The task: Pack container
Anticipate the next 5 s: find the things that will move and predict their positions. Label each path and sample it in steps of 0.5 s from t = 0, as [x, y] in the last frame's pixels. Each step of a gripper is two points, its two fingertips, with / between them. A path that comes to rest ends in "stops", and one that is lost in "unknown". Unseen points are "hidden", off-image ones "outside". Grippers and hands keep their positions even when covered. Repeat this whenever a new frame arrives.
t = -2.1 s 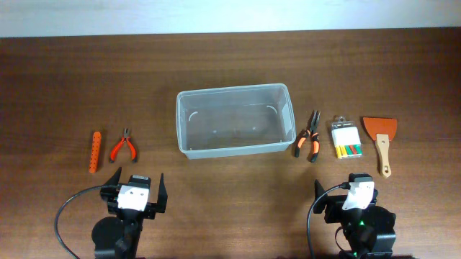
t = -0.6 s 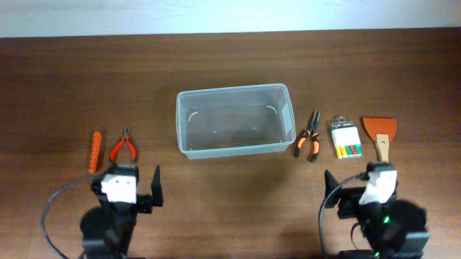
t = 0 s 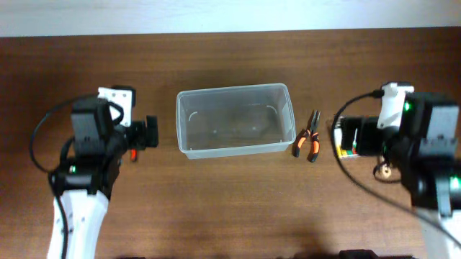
robot's right gripper: [344, 121]/[387, 122] [381, 119]/[420, 127] [365, 137]/[399, 137] [368, 146]/[401, 149] [369, 144]/[400, 151] [371, 147]/[397, 152] [367, 145]/[392, 148] [369, 145]/[385, 147] stops

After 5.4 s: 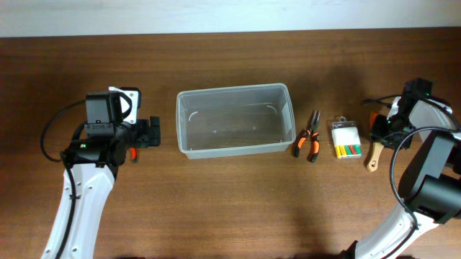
orange scraper with wooden handle: [381, 138] [383, 113] [337, 78] [259, 86] [251, 101] [242, 116] stops
clear pack of colored screwdrivers: [346, 138] [346, 138] [346, 138] [346, 138] hidden hidden [346, 138] [346, 138] [347, 134] [349, 126] [350, 118]
robot's right gripper: [373, 141]/[383, 145] [381, 132]/[388, 135] [328, 54]/[336, 52] [248, 102]/[249, 96] [249, 113]/[248, 104] [256, 101]/[272, 73] [361, 71]/[400, 73] [342, 118]/[376, 119] [330, 142]/[360, 140] [332, 145]/[357, 143] [336, 131]/[354, 130]

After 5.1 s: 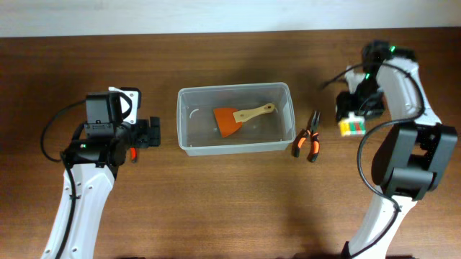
clear pack of colored screwdrivers: [351, 117] [298, 117] [256, 119] [260, 129] stops
orange and black needle-nose pliers: [309, 137] [309, 137] [309, 137] [309, 137] [309, 137] [309, 137] [309, 137] [309, 137] [310, 137] [313, 122] [318, 83]
robot's right gripper: [339, 119]/[357, 119] [280, 77]/[297, 66] [257, 132]/[258, 116] [263, 135]/[262, 120] [266, 122]/[275, 92] [283, 65]/[318, 47] [317, 115]/[348, 124] [312, 138]/[339, 145] [313, 146]/[330, 149] [318, 147]/[325, 148] [321, 141]/[323, 141]

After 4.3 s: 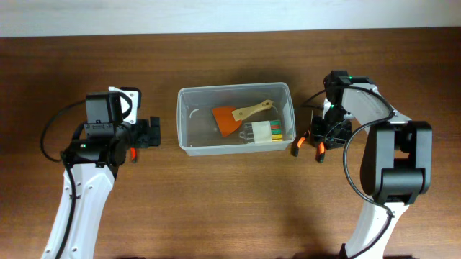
orange and black needle-nose pliers: [310, 137] [316, 99] [321, 60] [277, 74] [227, 121] [217, 133] stops
robot's left gripper: [120, 123]/[157, 124] [120, 123]/[157, 124] [120, 123]/[157, 124] [120, 123]/[157, 124] [120, 123]/[157, 124] [120, 123]/[157, 124] [120, 122]/[157, 124] [105, 138]/[141, 135] [108, 154]/[134, 144] [116, 163]/[137, 152] [118, 152]/[129, 146]
robot's right gripper: [317, 147]/[327, 148] [320, 145]/[323, 146] [333, 79]/[334, 79] [243, 87]/[243, 86] [229, 117]/[229, 117] [224, 121]/[223, 89] [324, 49]/[364, 46] [379, 71]/[412, 90] [376, 74]/[409, 93] [373, 73]/[404, 93] [369, 74]/[399, 95]

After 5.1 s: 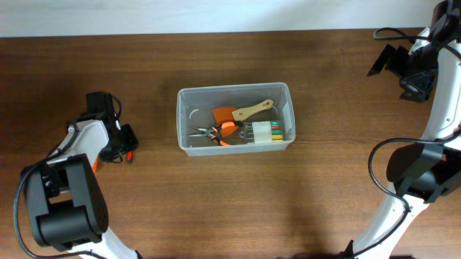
small red-handled cutting pliers: [121, 147] [120, 147] [117, 103] [198, 79] [204, 108] [209, 118] stops
robot's left gripper: [119, 151]/[129, 147] [124, 149]/[125, 149] [128, 103]/[128, 103] [203, 93]/[204, 93] [214, 122]/[214, 122] [197, 98]/[214, 124] [82, 85]/[125, 96] [74, 143]/[108, 139] [78, 146]/[109, 144] [76, 143]/[103, 142] [78, 145]/[103, 144]

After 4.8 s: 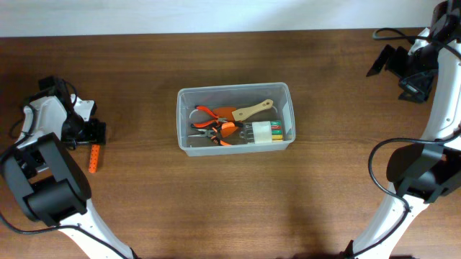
orange socket holder strip: [95, 152] [95, 152] [92, 155] [154, 104] [203, 86] [220, 106] stops
robot's left gripper: [76, 143]/[102, 142] [84, 147]/[99, 146] [91, 150]/[95, 150] [112, 61]/[116, 63] [221, 90]/[222, 94] [226, 93]/[230, 115] [203, 47]/[224, 78] [23, 53]/[79, 56] [18, 61]/[71, 59] stops
robot's right gripper: [368, 75]/[398, 96] [368, 75]/[398, 96] [368, 75]/[398, 96] [368, 75]/[398, 96] [368, 75]/[398, 96] [368, 75]/[398, 96] [359, 65]/[391, 82] [371, 65]/[438, 48] [412, 108]/outside [413, 110]/outside [404, 111]/outside

